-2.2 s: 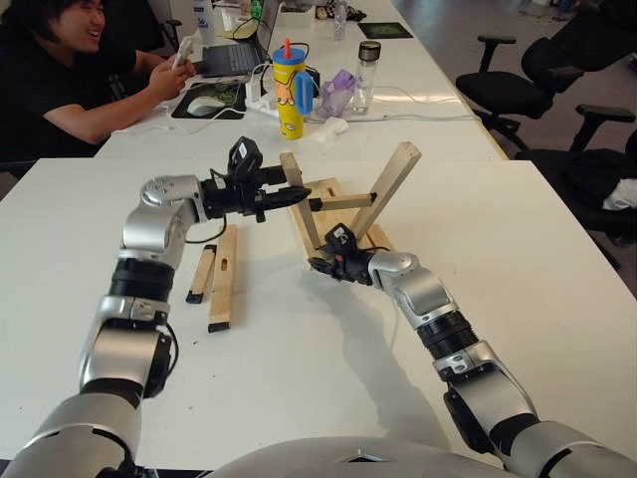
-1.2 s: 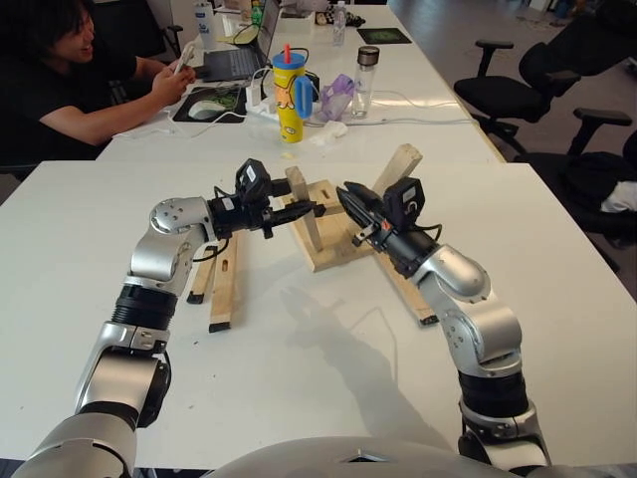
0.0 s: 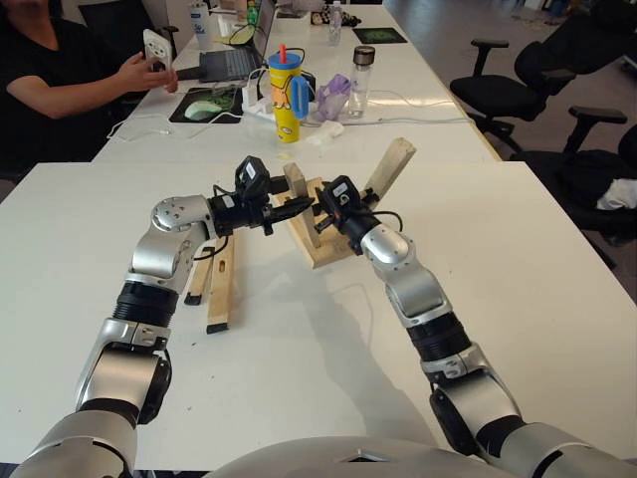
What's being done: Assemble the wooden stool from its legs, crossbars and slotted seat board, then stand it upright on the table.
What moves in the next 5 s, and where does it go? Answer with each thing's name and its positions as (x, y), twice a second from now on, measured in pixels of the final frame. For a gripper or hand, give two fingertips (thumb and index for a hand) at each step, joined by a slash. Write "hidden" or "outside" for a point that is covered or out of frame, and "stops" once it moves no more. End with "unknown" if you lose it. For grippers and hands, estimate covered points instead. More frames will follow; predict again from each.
slotted wooden seat board: (325, 221) (325, 221) (328, 221) (329, 220) (328, 221) (324, 221) (325, 221) (325, 219) (321, 219) (314, 222) (310, 223)
wooden stool leg: (303, 205) (300, 206) (295, 209) (294, 210) (305, 207) (302, 206) (302, 205) (302, 201) (293, 201) (277, 204) (268, 206)
wooden stool leg: (379, 188) (378, 188) (381, 188) (385, 189) (389, 191) (385, 189) (386, 189) (385, 187) (378, 190) (368, 196) (362, 199)
short wooden crossbar: (341, 201) (340, 202) (339, 204) (340, 206) (348, 206) (344, 205) (344, 204) (344, 201) (335, 202) (322, 208) (314, 211)
white smartphone: (158, 52) (122, 71) (115, 73) (116, 69) (149, 51) (172, 64) hidden hidden hidden hidden (173, 60)
left gripper: (315, 200)/(302, 182) (311, 202)/(298, 183) (302, 208)/(288, 187) (300, 211)/(285, 188) (312, 213)/(298, 191) (282, 192)/(254, 170) (239, 5)/(174, 0) outside outside outside (235, 169)/(220, 167)
right gripper: (316, 189)/(324, 182) (340, 231)/(347, 226) (335, 247)/(343, 242) (333, 257)/(341, 252) (340, 250)/(348, 245) (335, 248)/(343, 245) (332, 249)/(340, 245) (329, 244)/(338, 241) (319, 243)/(328, 240) (305, 245)/(312, 241) (314, 247)/(321, 243)
hand on the left: (143, 54)/(162, 61) (126, 80)/(138, 91) (119, 82)/(132, 92) (115, 77)/(133, 86) (134, 50)/(162, 59) (162, 65)/(174, 72) outside outside outside outside (166, 67)/(176, 70)
hand on the right: (169, 70)/(176, 83) (152, 78)/(171, 85) (146, 69)/(165, 76) (146, 59)/(163, 68) (163, 47)/(178, 62) (168, 54)/(179, 65) outside outside outside outside (171, 59)/(183, 72)

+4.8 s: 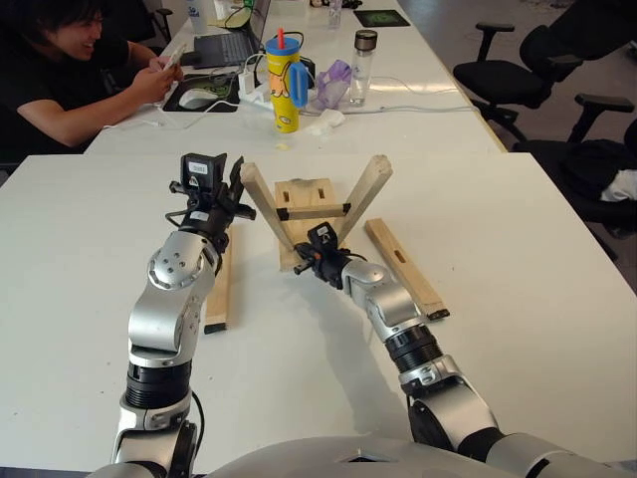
slotted wooden seat board: (310, 223) (311, 223) (312, 223) (310, 223) (299, 224) (285, 231) (273, 237) (271, 239) (269, 240) (284, 240) (299, 240)
wooden stool leg: (267, 205) (270, 206) (272, 207) (269, 206) (249, 199) (224, 198) (203, 197) (200, 194) (196, 191) (240, 173) (284, 155)
wooden stool leg: (361, 199) (362, 199) (362, 199) (359, 200) (337, 204) (298, 218) (265, 230) (255, 231) (246, 232) (244, 208) (243, 184)
short wooden crossbar: (314, 211) (316, 211) (318, 211) (315, 211) (292, 209) (260, 216) (234, 220) (228, 217) (222, 213) (244, 194) (266, 175)
short wooden crossbar: hidden hidden hidden hidden (194, 275) (190, 275) (187, 276) (185, 276) stops
left gripper: (242, 156)/(225, 153) (224, 187)/(213, 188) (208, 204)/(202, 206) (211, 176)/(205, 177) (249, 212)/(243, 211) (271, 261)/(266, 258) (289, 299)/(286, 295) (295, 297)/(292, 293) (301, 295)/(298, 291) (291, 278)/(288, 274) (281, 262)/(278, 258)
right gripper: (296, 246)/(303, 242) (343, 248)/(349, 244) (386, 233)/(392, 229) (398, 175)/(404, 171) (344, 207)/(350, 202) (309, 224)/(314, 219) (285, 235)/(290, 230) (306, 228)/(311, 223) (327, 220)/(331, 215) (315, 274)/(318, 269) (303, 329)/(305, 324)

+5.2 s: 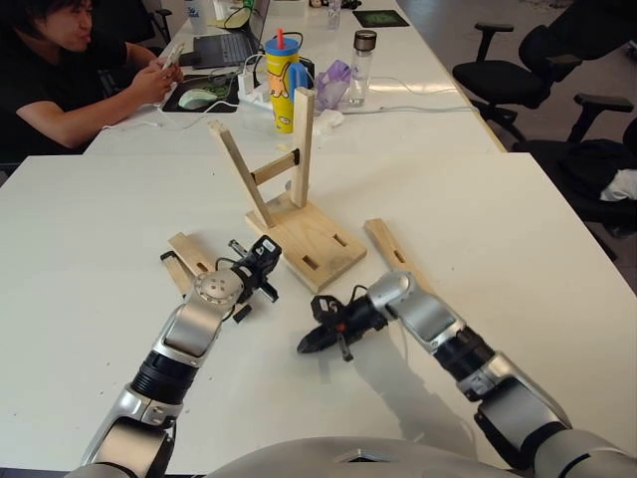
wooden stool leg: (302, 147) (302, 147) (309, 147) (337, 159) (343, 162) stops
wooden stool leg: (242, 174) (242, 174) (248, 173) (264, 164) stops
short wooden crossbar: (275, 167) (275, 167) (281, 167) (301, 168) stops
short wooden crossbar: (181, 278) (181, 278) (183, 277) (181, 278) (181, 278) (182, 277) (182, 277) (183, 277) (184, 277) (176, 260) (166, 197)
left gripper: (278, 255)/(274, 251) (269, 250)/(265, 246) (277, 245)/(273, 241) (275, 240)/(271, 236) (240, 197)/(234, 194) (161, 243)/(134, 244) (185, 271)/(157, 271) (195, 282)/(170, 280) (202, 281)/(179, 279) (185, 269)/(170, 268) (176, 212)/(156, 211)
right gripper: (298, 351)/(300, 346) (308, 226)/(312, 221) (337, 242)/(341, 237) (318, 267)/(322, 262) (306, 240)/(311, 236) (354, 221)/(367, 216) (349, 206)/(365, 203) (343, 209)/(360, 206) (337, 214)/(353, 210) (334, 216)/(350, 213) (329, 213)/(342, 209)

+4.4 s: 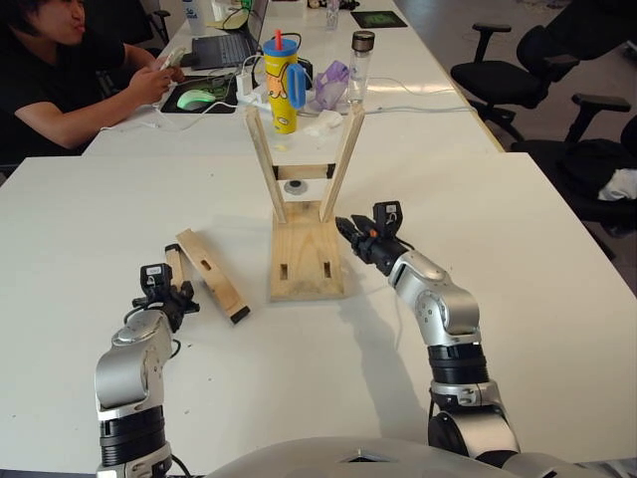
short wooden crossbar: (178, 273) (168, 209) (208, 126) (301, 74) (329, 114) (337, 130) (366, 164) (402, 204) (423, 229) (420, 230) (418, 234)
left gripper: (187, 281)/(173, 280) (178, 224)/(159, 223) (213, 156)/(189, 149) (294, 120)/(269, 104) (320, 153)/(300, 136) (326, 167)/(307, 150) (309, 164)/(284, 151) (286, 158)/(255, 149) (277, 154)/(242, 148) stops
right gripper: (335, 217)/(351, 214) (330, 213)/(343, 210) (334, 166)/(346, 164) (350, 81)/(364, 82) (356, 69)/(368, 64) (359, 74)/(369, 71) (386, 117)/(395, 113) (418, 168)/(427, 164) (437, 200)/(445, 196) (432, 201)/(440, 196) (427, 208)/(436, 203)
hand on the left: (159, 68)/(173, 72) (161, 70)/(174, 72) (163, 71)/(175, 73) (163, 71)/(176, 75) (168, 75)/(179, 86) (167, 65)/(177, 79) (166, 56)/(175, 71) (166, 49)/(173, 63) (158, 61)/(165, 73) (148, 104)/(155, 113) (145, 123)/(152, 130)
hand on the right: (170, 61)/(183, 74) (171, 61)/(184, 74) (172, 61)/(184, 74) (173, 61)/(185, 76) (176, 63)/(186, 74) (168, 55)/(177, 63) (170, 38)/(178, 40) (176, 18)/(184, 15) (178, 3)/(187, 0) (273, 25)/(287, 24) (316, 52)/(330, 50)

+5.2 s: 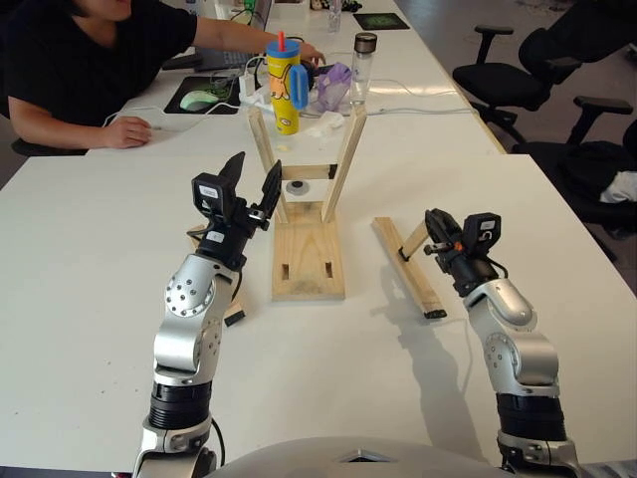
wooden stool leg: (409, 268) (407, 261) (407, 261) (407, 261) (407, 261) (407, 261) (407, 261) (407, 261) (407, 261) (409, 256) (427, 171)
short wooden crossbar: (418, 236) (413, 231) (412, 230) (411, 229) (411, 228) (411, 228) (411, 228) (410, 229) (410, 229) (416, 224) (493, 141)
left gripper: (280, 159)/(244, 151) (284, 161)/(249, 153) (285, 165)/(250, 157) (286, 168)/(251, 161) (287, 170)/(251, 164) (287, 170)/(251, 163) (286, 175)/(247, 167) (284, 184)/(240, 176) (291, 189)/(249, 177) (301, 200)/(261, 185) (308, 194)/(284, 184)
right gripper: (425, 213)/(434, 208) (418, 204)/(427, 199) (418, 171)/(429, 167) (418, 139)/(430, 135) (413, 103)/(426, 100) (406, 132)/(418, 129) (400, 198)/(417, 192) (395, 260)/(421, 248) (395, 279)/(425, 266) (403, 269)/(427, 263) (425, 205)/(450, 202)
hand on the left: (145, 123)/(152, 130) (143, 123)/(149, 130) (118, 123)/(124, 131) (93, 123)/(98, 132) (66, 140)/(72, 147) (48, 151)/(49, 158) (56, 137)/(57, 147) (77, 114)/(85, 127) (53, 93)/(57, 102) (55, 97)/(60, 106) (71, 116)/(76, 127)
hand on the right: (314, 63)/(325, 60) (313, 57)/(326, 55) (235, 67)/(248, 67) (158, 77)/(169, 80) (132, 78)/(140, 83) (138, 74)/(147, 78) (138, 72)/(147, 77) (134, 73)/(143, 79) (138, 67)/(147, 72) (144, 63)/(152, 67) (143, 61)/(151, 66)

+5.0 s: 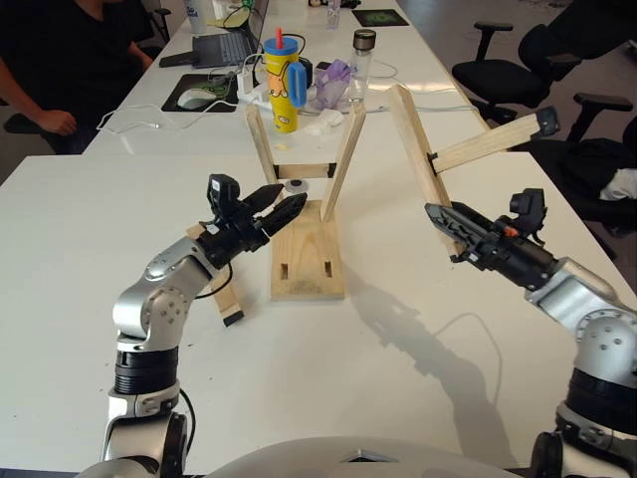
slotted wooden seat board: (307, 249) (307, 249) (307, 249) (307, 249) (307, 249) (307, 246) (308, 234) stops
wooden stool leg: (343, 162) (343, 162) (343, 162) (343, 162) (343, 162) (342, 159) (337, 147) stops
short wooden crossbar: (305, 171) (305, 171) (305, 171) (305, 171) (305, 171) (304, 168) (301, 157) stops
wooden stool leg: (427, 171) (372, 204) (365, 231) (338, 239) (298, 235) (225, 195) (227, 200) (245, 200) (259, 212) (269, 221) (266, 221)
short wooden crossbar: (493, 141) (444, 160) (432, 181) (394, 193) (345, 194) (269, 161) (272, 171) (291, 182) (306, 203) (317, 220) (314, 219)
left gripper: (308, 194)/(284, 184) (325, 179)/(311, 172) (334, 194)/(317, 186) (314, 207)/(300, 200) (280, 209)/(270, 202) (211, 176)/(202, 168) (219, 186)/(210, 173) (247, 195)/(236, 177) (263, 212)/(253, 189) (274, 229)/(266, 202) (259, 160)/(243, 141)
right gripper: (425, 205)/(450, 202) (392, 247)/(409, 233) (392, 275)/(403, 254) (394, 279)/(394, 259) (383, 289)/(378, 268) (334, 310)/(348, 278) (345, 267)/(362, 243) (332, 234)/(350, 223) (313, 256)/(331, 242) (298, 274)/(315, 258) (297, 275)/(314, 260)
hand on the left: (71, 116)/(76, 127) (57, 122)/(62, 132) (37, 122)/(42, 133) (38, 110)/(43, 121) (38, 100)/(43, 110) (34, 95)/(39, 104) (40, 95)/(45, 105) (57, 100)/(62, 110) (88, 106)/(92, 115) (122, 93)/(127, 104) (151, 40)/(160, 58)
hand on the right: (143, 61)/(151, 66) (137, 64)/(146, 71) (138, 68)/(146, 75) (132, 74)/(140, 81) (125, 78)/(134, 85) (120, 76)/(131, 84) (127, 75)/(137, 82) (136, 70)/(145, 77) (146, 66)/(155, 72) (154, 62)/(162, 67) (151, 59)/(160, 65)

